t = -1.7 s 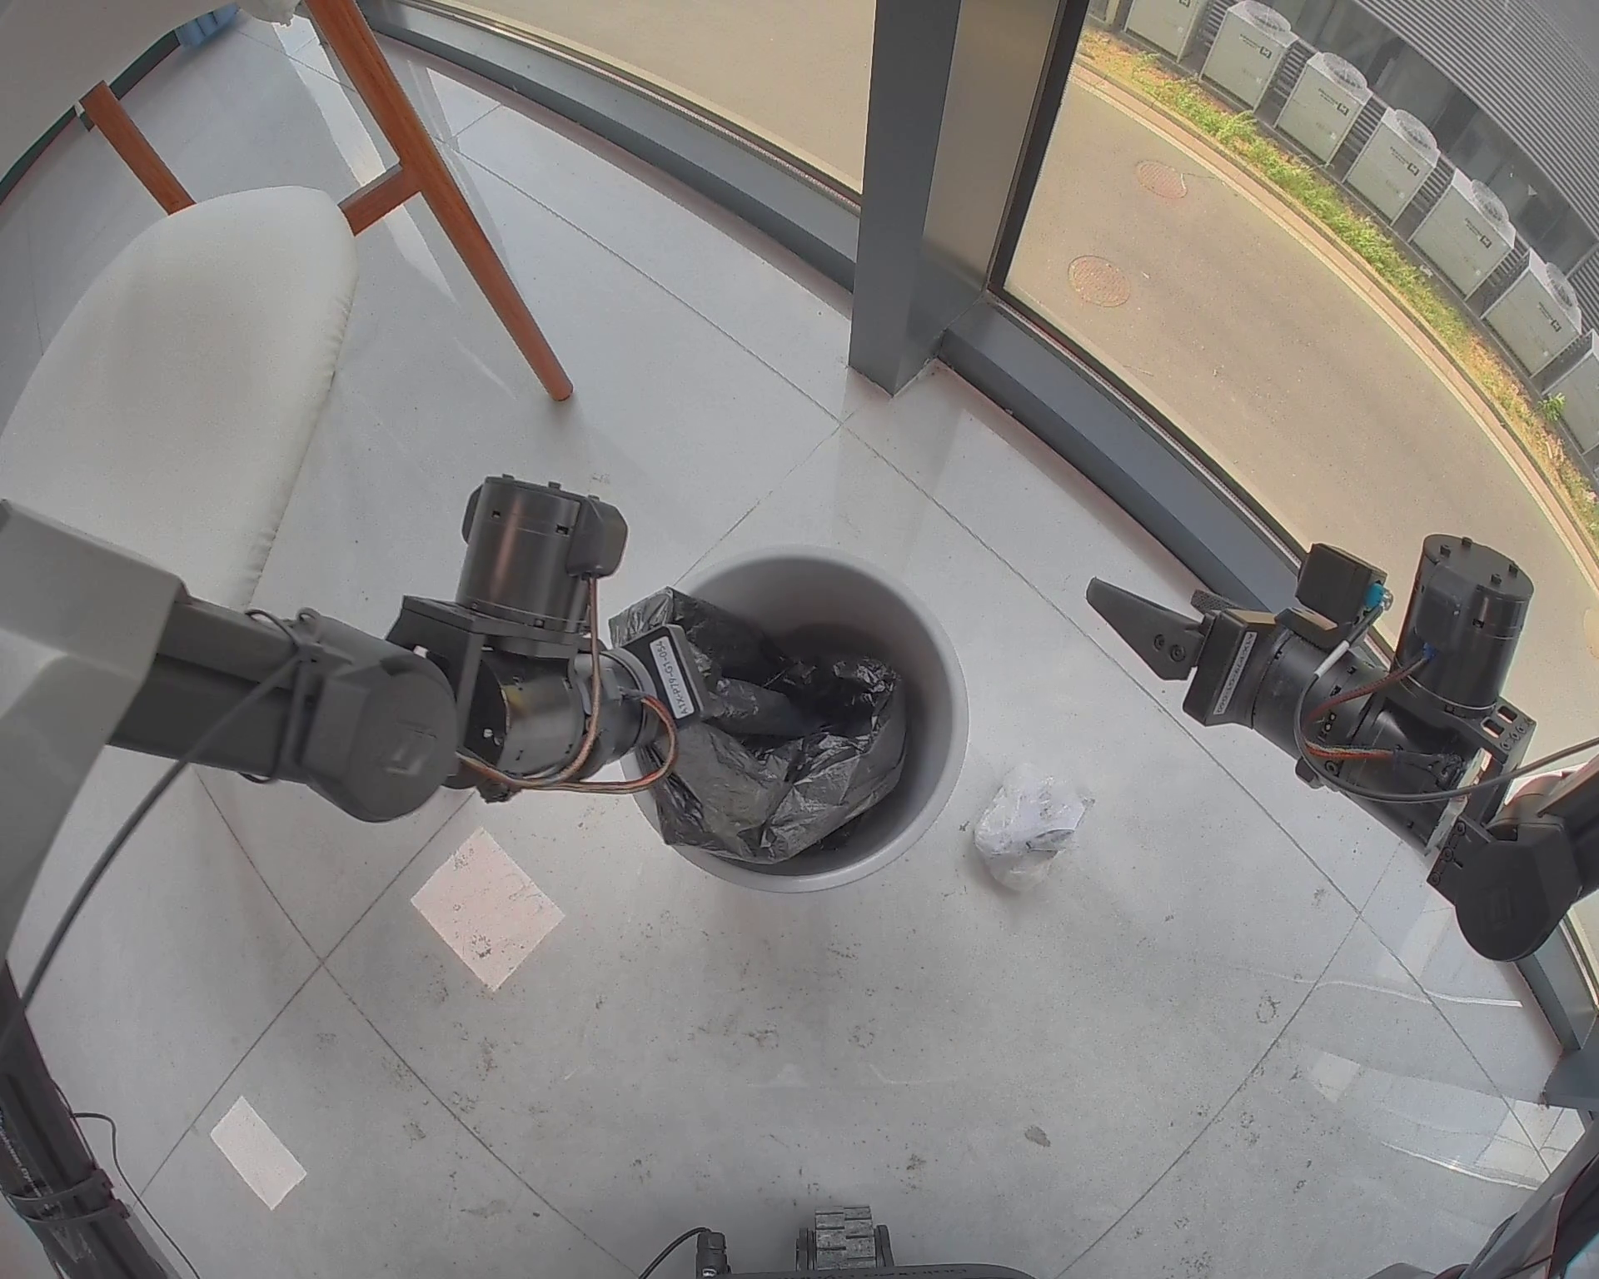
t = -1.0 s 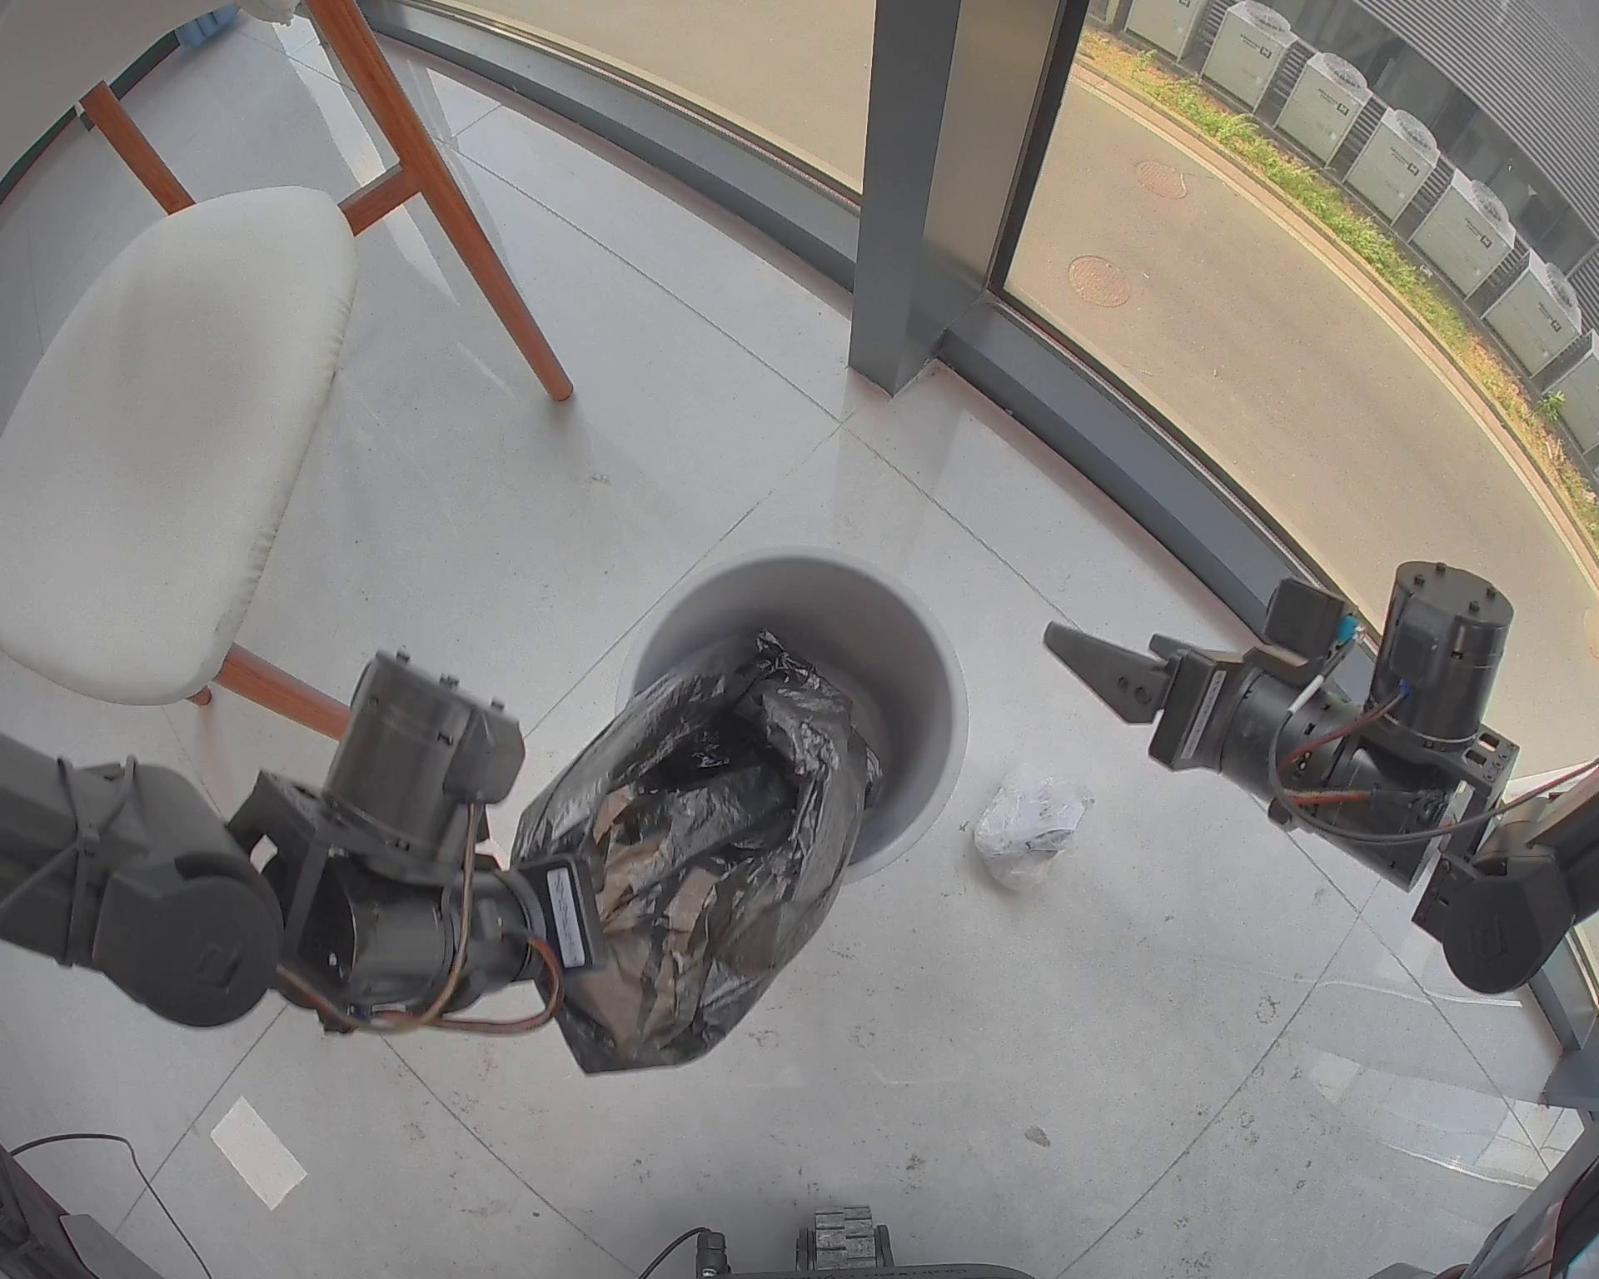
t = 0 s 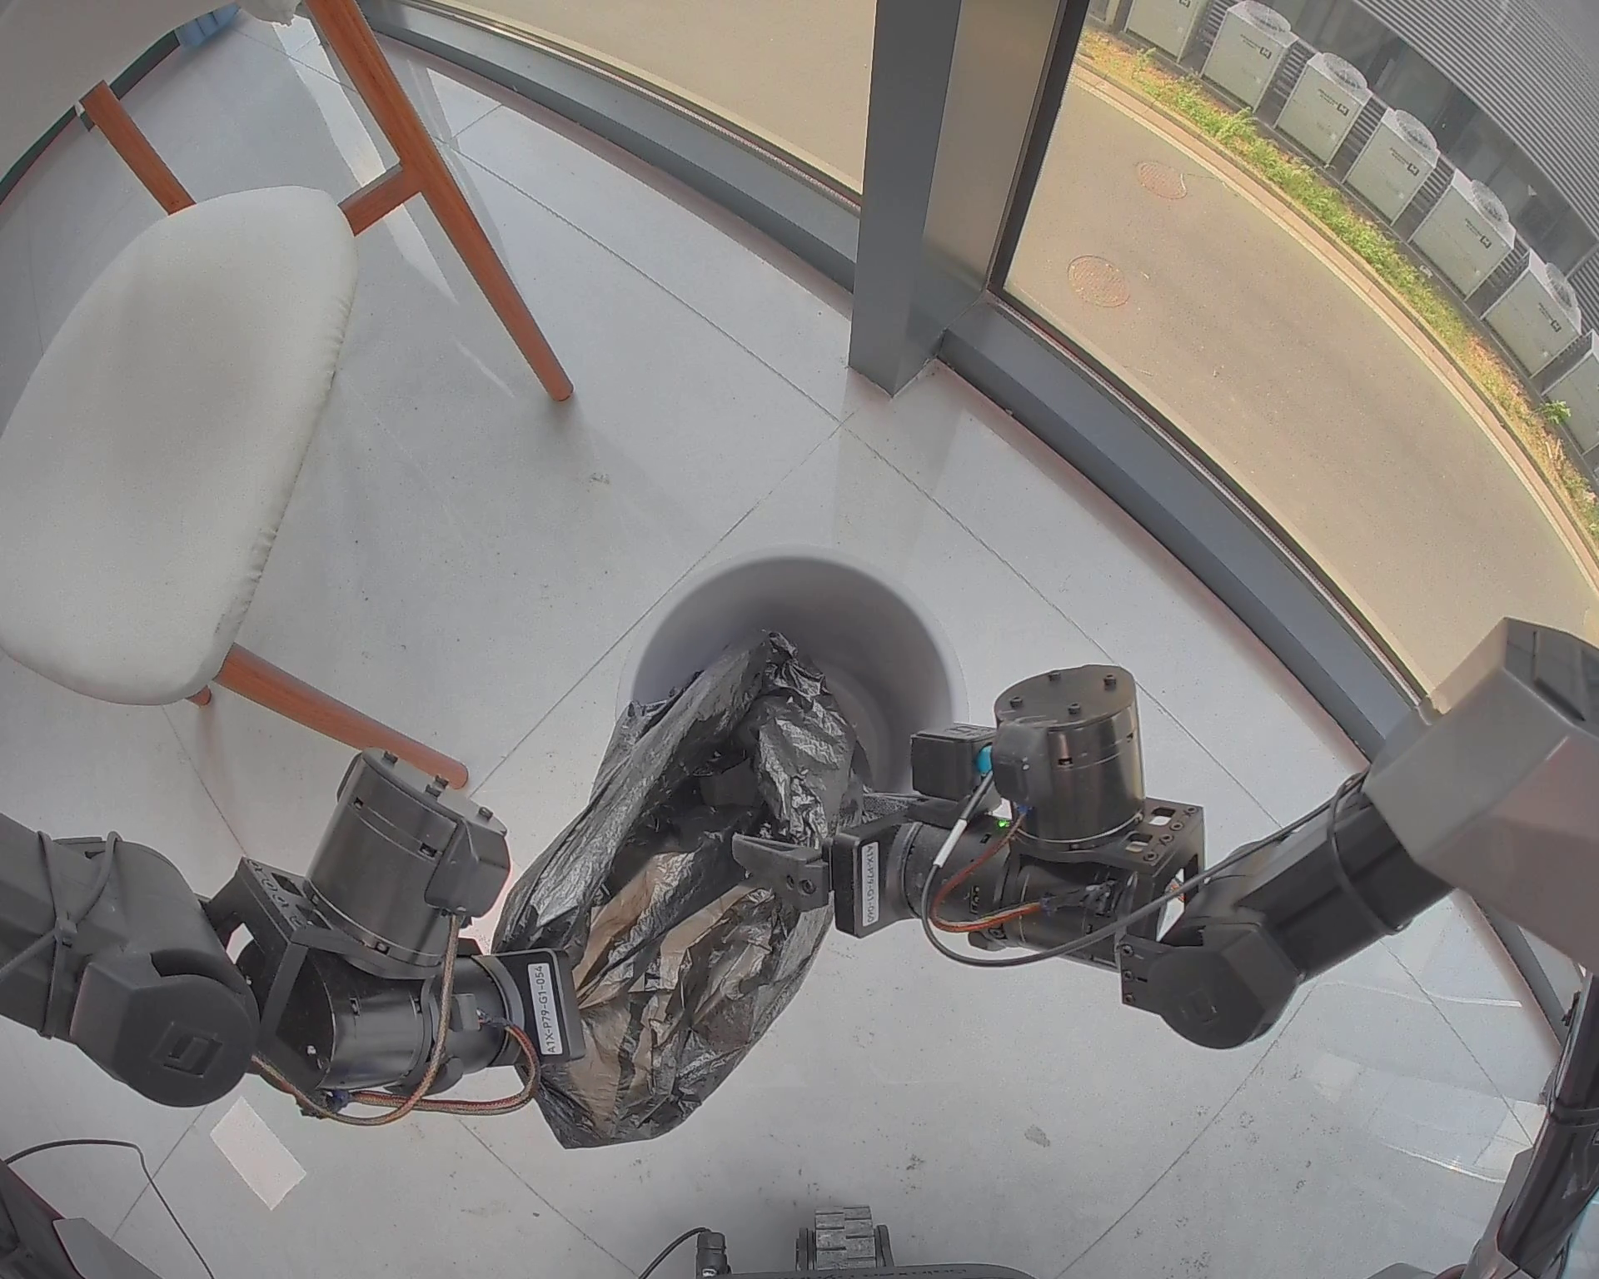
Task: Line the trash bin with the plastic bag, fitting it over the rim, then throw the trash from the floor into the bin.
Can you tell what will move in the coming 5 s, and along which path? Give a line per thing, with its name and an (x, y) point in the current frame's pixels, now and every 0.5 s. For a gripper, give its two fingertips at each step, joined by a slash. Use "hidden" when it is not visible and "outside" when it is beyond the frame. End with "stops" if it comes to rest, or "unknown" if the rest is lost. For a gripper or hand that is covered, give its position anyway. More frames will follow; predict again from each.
black plastic bag: (690, 887) (686, 793) (682, 699) (678, 616) (685, 586) (762, 620) (816, 687) (829, 726) (817, 746) (806, 763) (807, 766)
robot's left gripper: (550, 1011)/(557, 1011) (547, 994)/(554, 993) (483, 882)/(490, 881) (434, 627)/(441, 625) (453, 663)/(460, 662) (560, 716)/(567, 715) (645, 825)/(652, 826) (620, 935)/(626, 936) (606, 953)/(612, 954) (536, 910)/(677, 933) (543, 803)/(693, 829)
robot's right gripper: (740, 849)/(865, 812) (775, 804)/(780, 802) (855, 590)/(860, 590) (855, 452)/(860, 453) (920, 464)/(924, 465) (977, 492)/(981, 493) (1018, 605)/(1021, 605) (1016, 713)/(1020, 713) (987, 781)/(993, 780) (946, 776)/(1027, 754) (945, 777)/(1027, 756)

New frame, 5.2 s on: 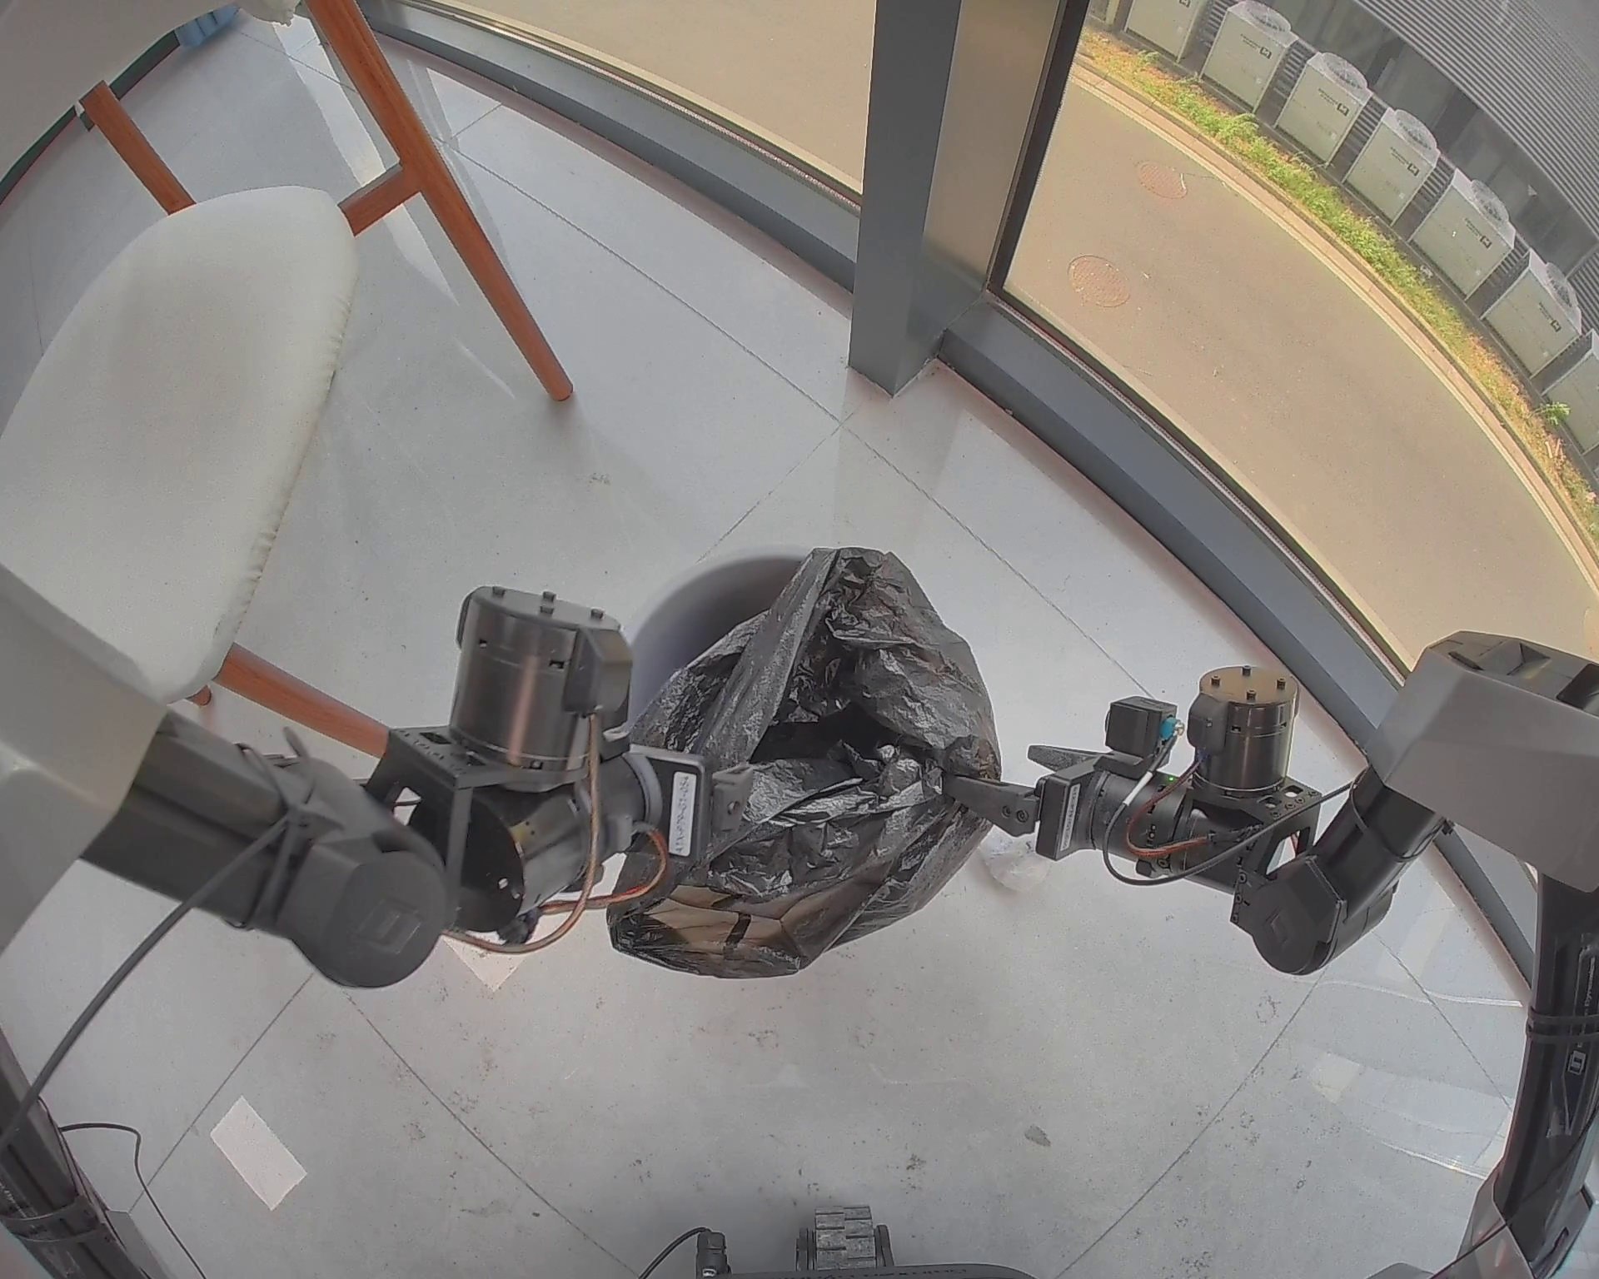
black plastic bag: (809, 767) (824, 769) (783, 732) (768, 712) (770, 704) stops
robot's left gripper: (596, 753)/(743, 777) (714, 711)/(729, 713) (635, 598)/(641, 599) (528, 549)/(538, 547) (464, 578)/(589, 555) (451, 590)/(569, 564) (468, 631)/(574, 586) (363, 557)/(454, 467) (230, 562)/(324, 470) (137, 602)/(221, 523) (113, 621)/(192, 543)
robot's right gripper: (947, 781)/(1030, 760) (958, 786)/(1042, 766) (959, 787)/(1044, 764) (964, 790)/(1048, 768) (1013, 750)/(1096, 736) (1105, 702)/(1185, 698) (1202, 671)/(1275, 675) (1249, 715)/(1327, 717) (1155, 828)/(1245, 828) (1033, 842)/(1128, 849) (988, 813)/(1076, 821)

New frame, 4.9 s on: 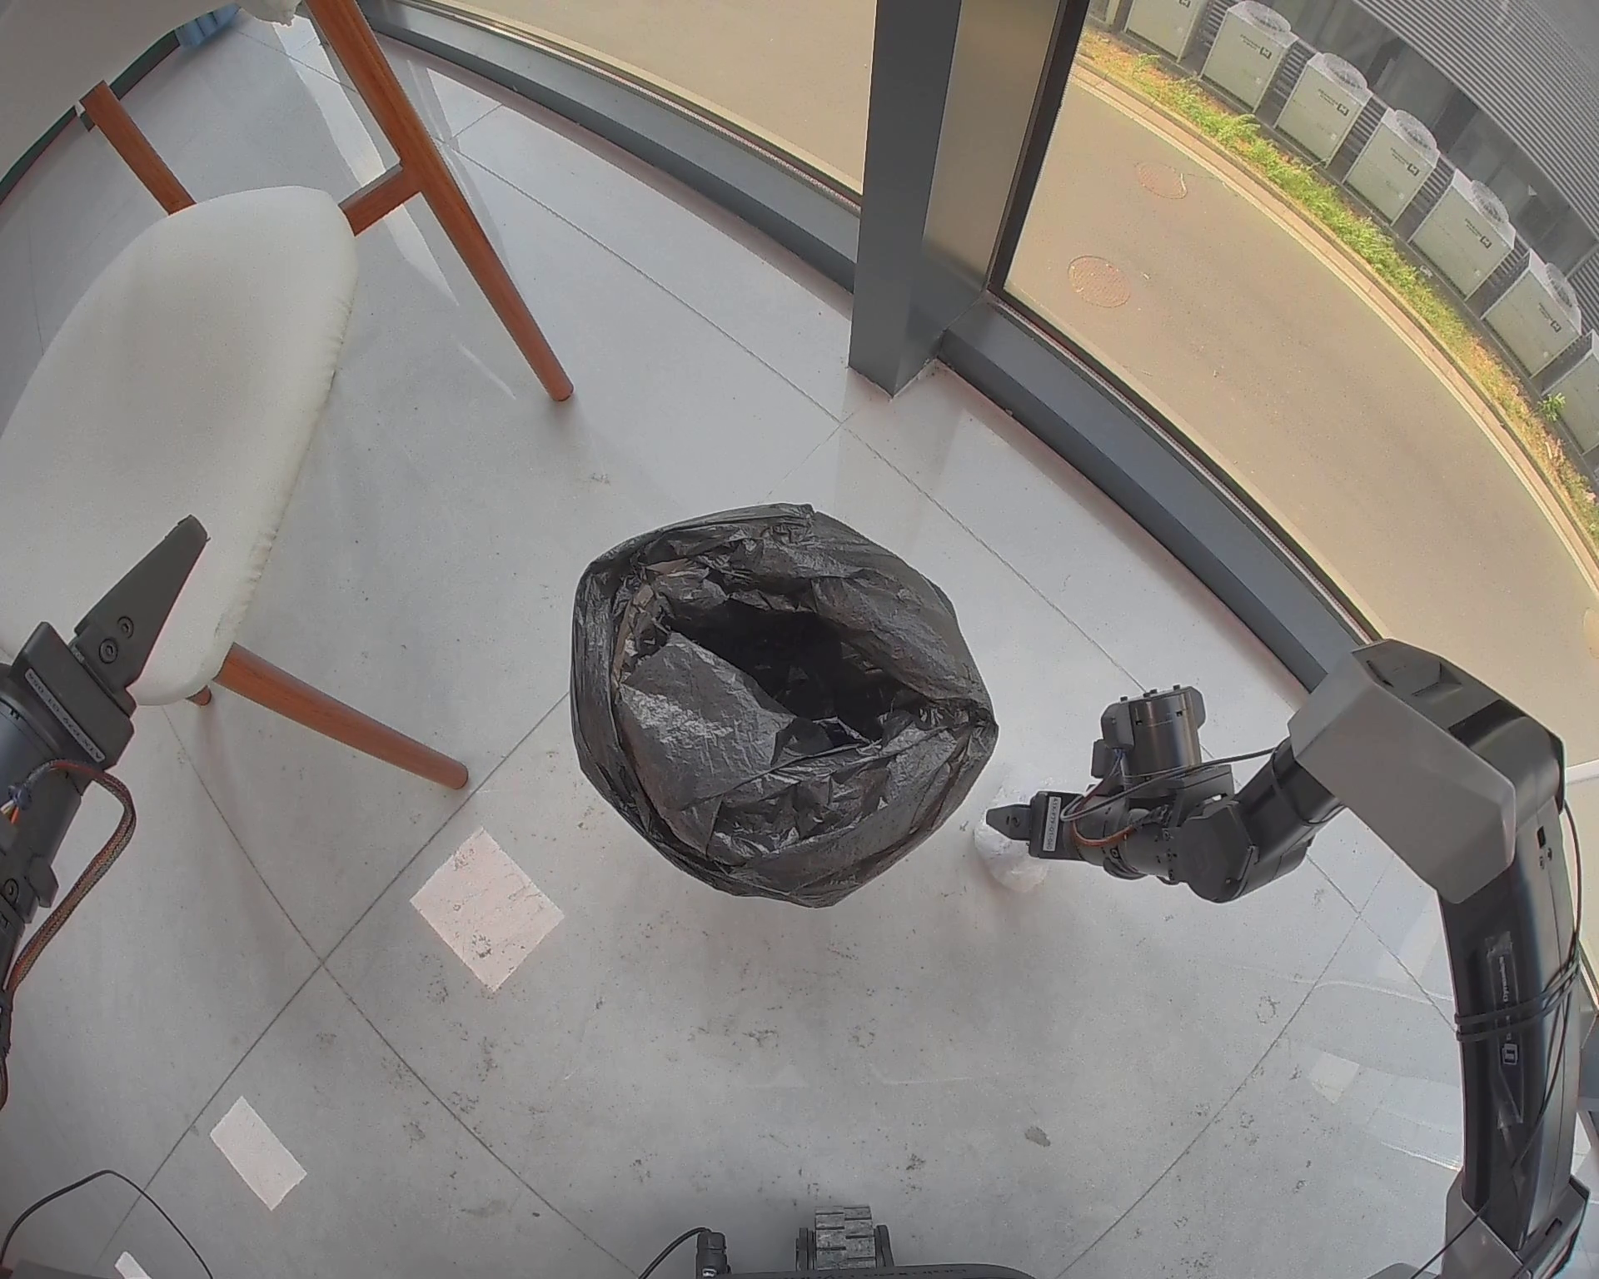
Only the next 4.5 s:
crumpled white trash: (1027, 829) (1031, 802) (1020, 667) (1004, 505) (885, 555) (787, 601) (799, 663) (796, 679) stops
robot's left gripper: (118, 615)/(197, 537) (112, 645)/(194, 574) (98, 678)/(186, 618) (60, 842)/(157, 820) (97, 1037)/(209, 1074) (45, 1065)/(146, 1095) (90, 1079)/(209, 1148) stops
robot's right gripper: (993, 821)/(1084, 829) (1037, 815)/(1046, 816) (1118, 615)/(1128, 617) (1016, 496)/(1027, 499) (864, 569)/(877, 569) (799, 590)/(811, 589) (771, 622)/(846, 609) (916, 478)/(1033, 481) (1427, 598)/(1499, 617) (1497, 995)/(1579, 943)

